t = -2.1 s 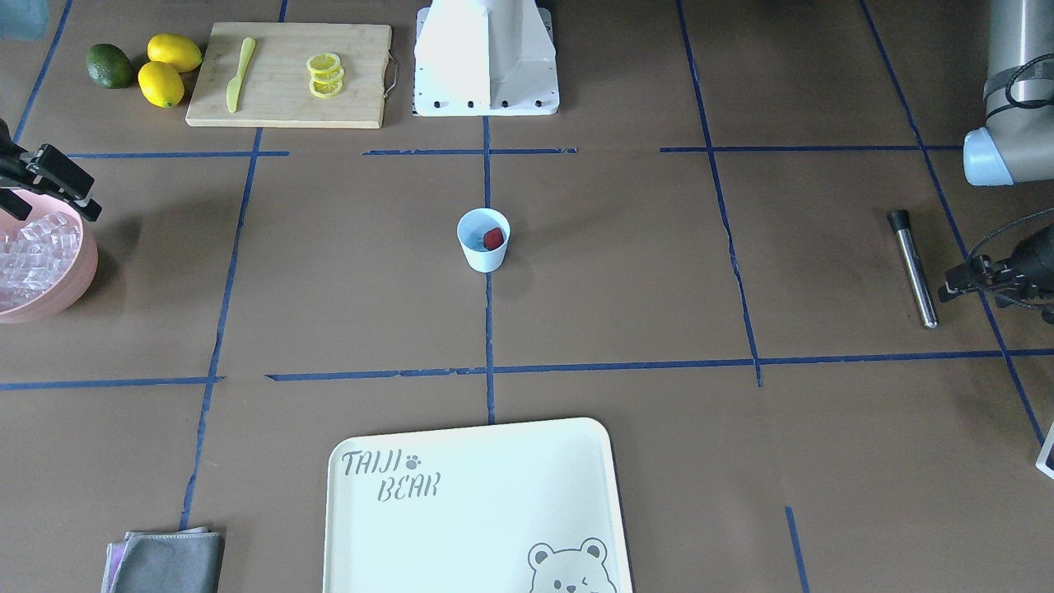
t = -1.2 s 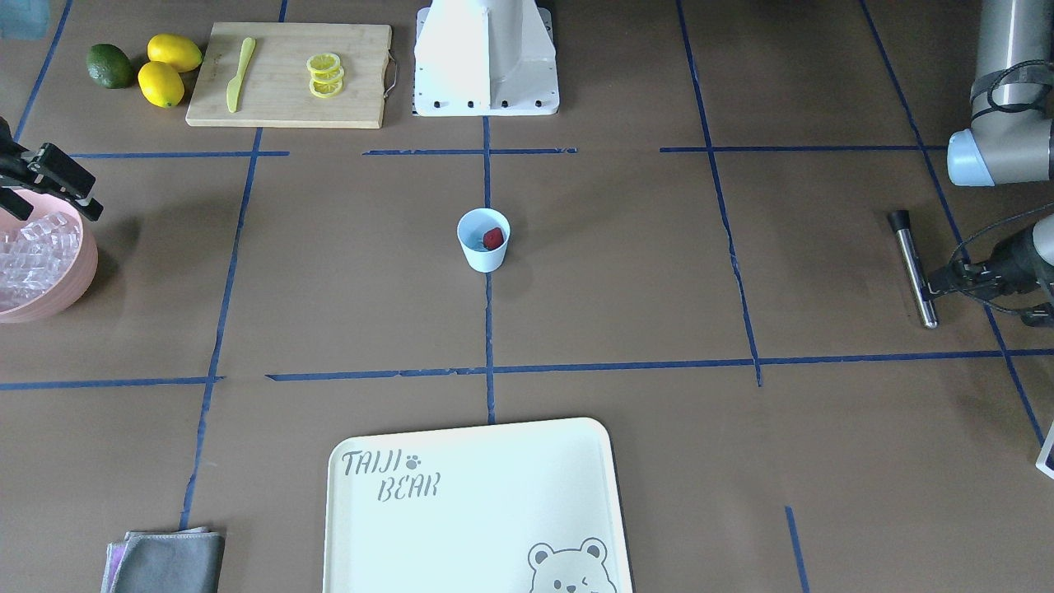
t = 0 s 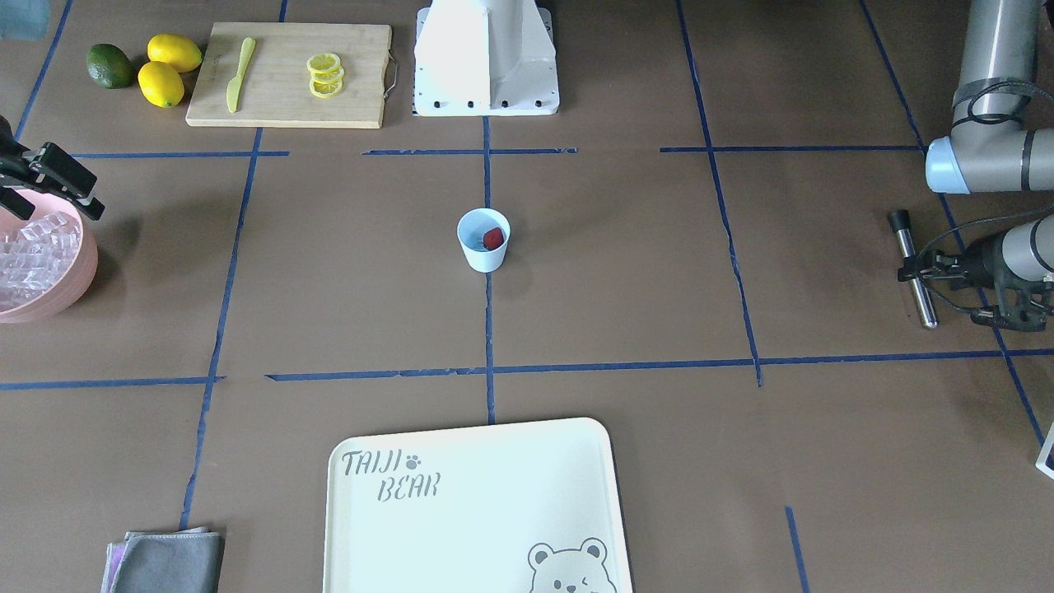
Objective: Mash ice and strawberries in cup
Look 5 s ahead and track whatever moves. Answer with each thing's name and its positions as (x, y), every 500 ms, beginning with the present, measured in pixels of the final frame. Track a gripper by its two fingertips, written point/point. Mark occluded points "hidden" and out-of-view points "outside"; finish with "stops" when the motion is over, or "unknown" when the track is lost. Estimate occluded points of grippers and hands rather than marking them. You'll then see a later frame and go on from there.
steel muddler with black tip: (914, 269) (914, 269) (914, 269) (914, 269) (900, 268) (878, 266) (805, 250) (666, 217) (526, 183) (475, 176) (468, 183)
robot's left gripper: (946, 285)/(898, 277) (946, 288)/(900, 281) (948, 293)/(901, 287) (945, 296)/(902, 292) (926, 297)/(911, 295) (909, 300)/(893, 296) (819, 278)/(801, 271) (598, 224)/(582, 210) (494, 182)/(479, 167) (463, 153)/(448, 140) (464, 172)/(449, 161)

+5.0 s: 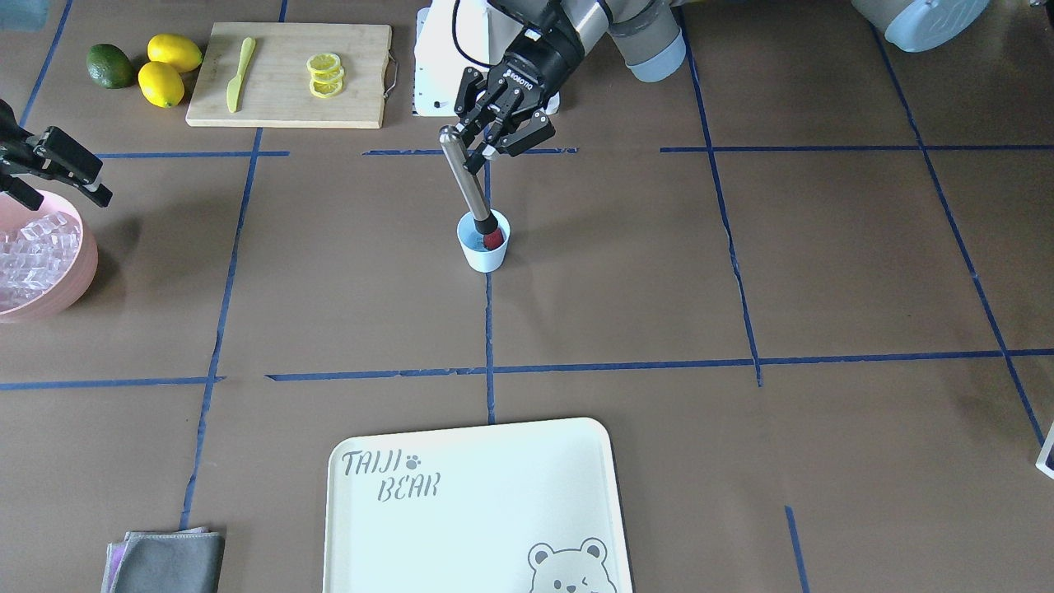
steel muddler with black tip: (468, 183) (466, 192) (465, 199) (464, 197) (453, 182) (506, 186) (613, 207) (717, 227) (793, 213) (870, 200) (909, 204)
robot's left gripper: (464, 173)/(449, 161) (457, 184)/(443, 173) (458, 188)/(445, 177) (458, 190)/(446, 178) (446, 176)/(432, 164) (460, 160)/(443, 149) (550, 220)/(529, 210) (725, 264)/(702, 258) (872, 223)/(850, 223) (904, 206)/(885, 209) (937, 239)/(917, 241)
robot's right gripper: (107, 201)/(43, 204) (106, 202)/(43, 205) (107, 203)/(43, 205) (107, 205)/(43, 207) (106, 206)/(43, 208) (75, 216)/(10, 217) (5, 223)/outside outside outside outside outside

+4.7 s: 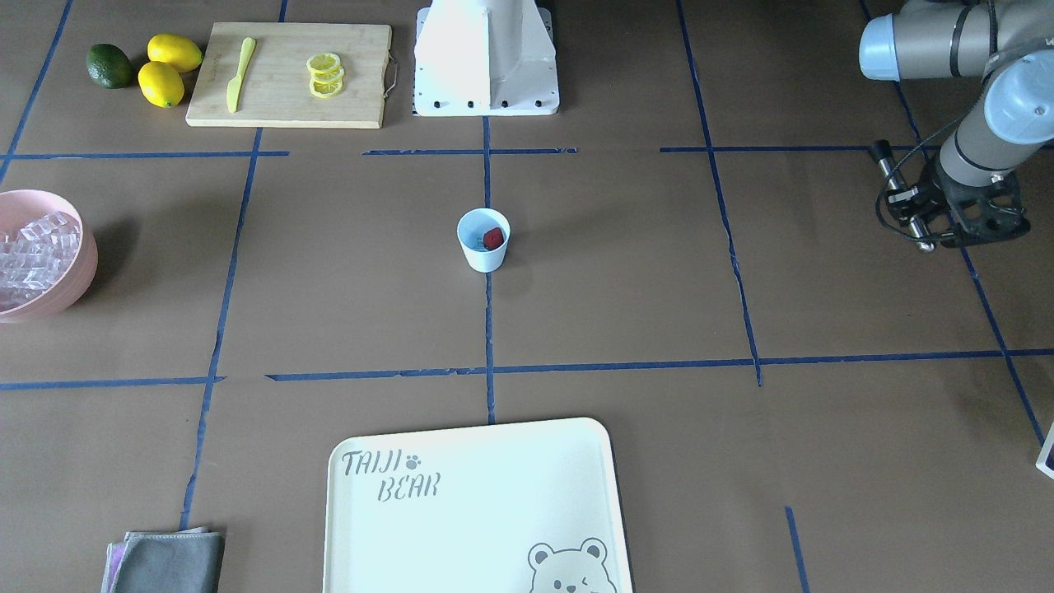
steel muddler with black tip: (904, 194) (913, 213) (921, 231) (930, 249) stops
robot's left gripper: (920, 220)/(901, 223) (940, 251)/(921, 253) (941, 273)/(922, 275) (945, 277)/(926, 279) (946, 277)/(927, 279) (947, 276)/(929, 278) (948, 276)/(929, 278) (957, 275)/(921, 279) (978, 275)/(916, 282) (1033, 238)/(969, 238) outside

